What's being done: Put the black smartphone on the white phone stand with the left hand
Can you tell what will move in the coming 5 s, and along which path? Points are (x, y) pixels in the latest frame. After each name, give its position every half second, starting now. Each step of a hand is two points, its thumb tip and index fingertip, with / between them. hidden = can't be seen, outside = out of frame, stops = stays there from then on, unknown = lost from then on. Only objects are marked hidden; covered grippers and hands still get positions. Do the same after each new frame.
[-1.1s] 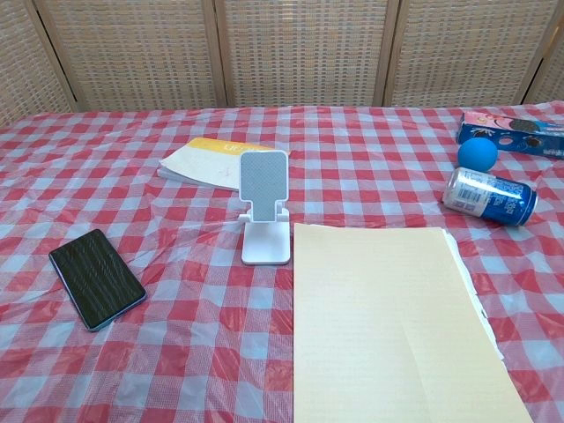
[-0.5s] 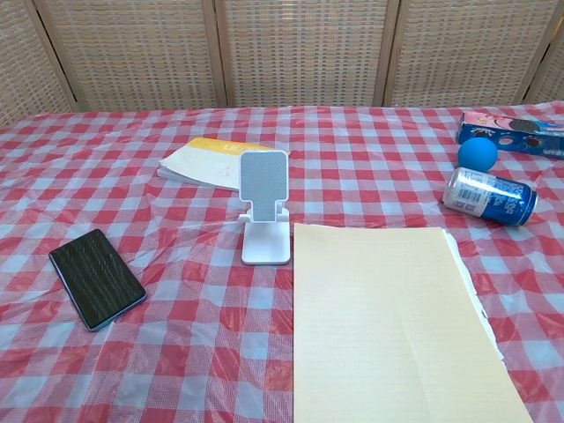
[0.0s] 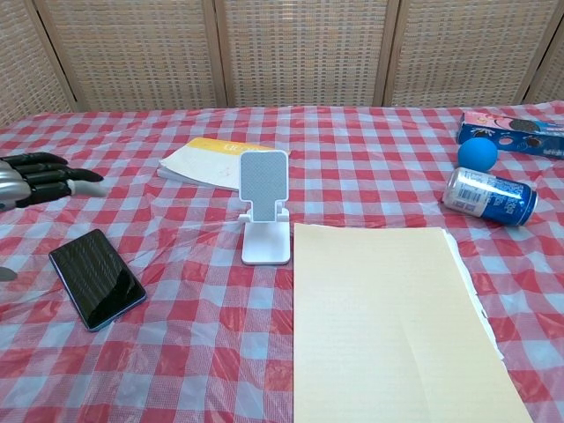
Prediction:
black smartphone: (97, 279) (97, 279) (97, 279) (97, 279) (95, 278) (92, 273) (93, 243) (127, 161) (232, 109) (256, 129) (263, 148)
left robot hand: (15, 275)/(106, 192) (46, 293)/(138, 231) (60, 299)/(151, 246) (63, 304)/(146, 259) (66, 302)/(131, 266) (64, 298)/(128, 260) (65, 269)/(130, 231) (99, 181)/(168, 151) (200, 119)/(271, 113) (225, 138)/(288, 143) (233, 157)/(293, 165)

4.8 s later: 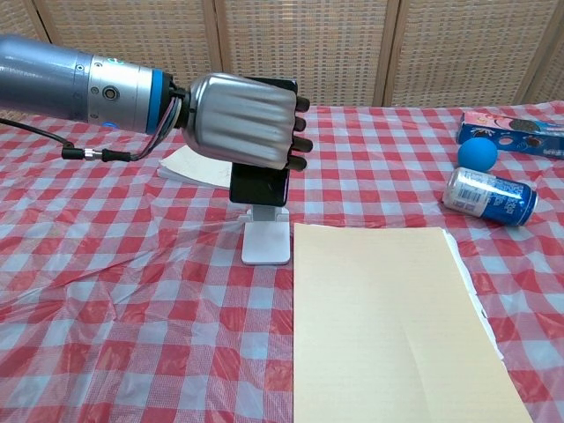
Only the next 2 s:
black smartphone: (263, 144) (265, 154) (262, 158) stops
left robot hand: (232, 152)/(292, 160) (235, 163)/(294, 172) (224, 157)/(318, 170) (133, 155)/(211, 95) (67, 155)/(126, 39)

